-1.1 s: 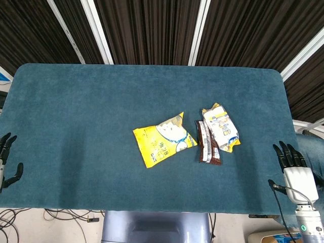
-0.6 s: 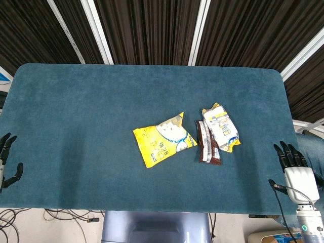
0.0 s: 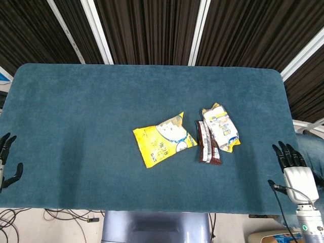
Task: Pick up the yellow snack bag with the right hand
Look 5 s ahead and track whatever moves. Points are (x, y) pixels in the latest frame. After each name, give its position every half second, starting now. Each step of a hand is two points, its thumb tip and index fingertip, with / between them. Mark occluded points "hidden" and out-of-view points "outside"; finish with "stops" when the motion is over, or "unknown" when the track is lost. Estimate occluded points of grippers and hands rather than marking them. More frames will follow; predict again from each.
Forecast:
yellow snack bag: (164, 140) (164, 140) (164, 140) (164, 140) (164, 140) (164, 140) (164, 140) (162, 141) (159, 142) (159, 146) (171, 138)
right robot hand: (269, 181)/(273, 145) (257, 169)/(255, 132) (222, 153)/(209, 118) (190, 150)/(174, 120) (168, 153)/(156, 127) (164, 152)/(155, 126) (163, 151)/(156, 126) (160, 152)/(153, 128) (157, 153)/(151, 132) (160, 151)/(158, 132) (181, 147)/(173, 124)

